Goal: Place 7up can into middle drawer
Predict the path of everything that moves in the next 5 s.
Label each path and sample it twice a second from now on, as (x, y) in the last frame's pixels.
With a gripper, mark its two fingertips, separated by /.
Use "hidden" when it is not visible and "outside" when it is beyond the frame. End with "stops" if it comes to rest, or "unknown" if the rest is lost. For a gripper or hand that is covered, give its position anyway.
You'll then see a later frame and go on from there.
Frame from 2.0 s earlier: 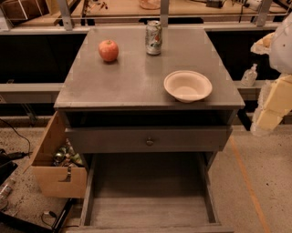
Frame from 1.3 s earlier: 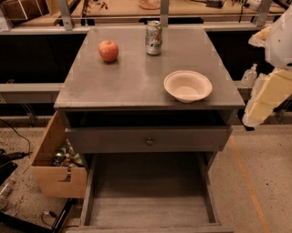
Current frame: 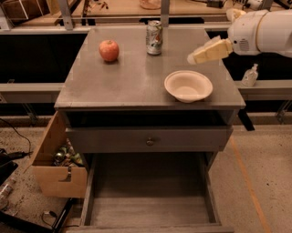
silver 7up can: (154, 38) (154, 38) (154, 38) (154, 38) (154, 38) (154, 38) (154, 38) (153, 38) (149, 38) (146, 38) (145, 39)
robot gripper with yellow fingers: (190, 60)/(229, 14) (190, 55)/(231, 9) (181, 49)/(224, 9) (169, 43)/(212, 10) (157, 37)/(198, 12) (145, 35)/(184, 15) (138, 37)/(175, 18) (135, 38)/(165, 24) (138, 35)/(152, 28) (137, 36)/(147, 29) (136, 36)/(146, 30)

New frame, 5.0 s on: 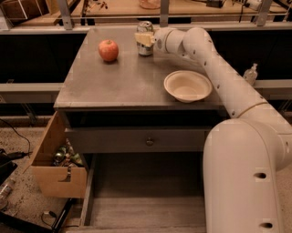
silver 7up can: (145, 39) (147, 25) (161, 8) (177, 0) (193, 0) (202, 24) (217, 56) (227, 84) (227, 97) (227, 117) (220, 150)
robot gripper with yellow fingers: (136, 36)/(146, 30) (138, 23)/(148, 15) (150, 7)/(161, 3) (165, 0)/(177, 0) (180, 0)/(194, 0) (188, 25)/(204, 15) (203, 56)/(220, 43) (214, 86)/(231, 73) (215, 99)/(231, 85) (216, 119)/(231, 105) (211, 154)/(224, 138)

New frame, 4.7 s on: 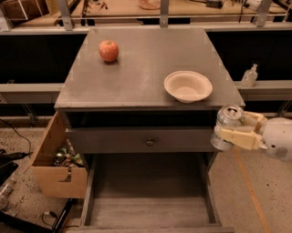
silver 7up can: (227, 128) (217, 161) (202, 186) (194, 185) (177, 185) (157, 185) (140, 187) (127, 188) (119, 189) (114, 190) (114, 191)
robot gripper with yellow fingers: (216, 130)/(231, 116) (208, 165)/(220, 149) (193, 192)/(204, 173) (185, 192)/(195, 173) (168, 192)/(177, 173) (149, 192)/(156, 174) (132, 194)/(139, 176) (118, 195)/(124, 178) (111, 195)/(117, 179) (106, 196)/(112, 179) (106, 196)/(112, 180)

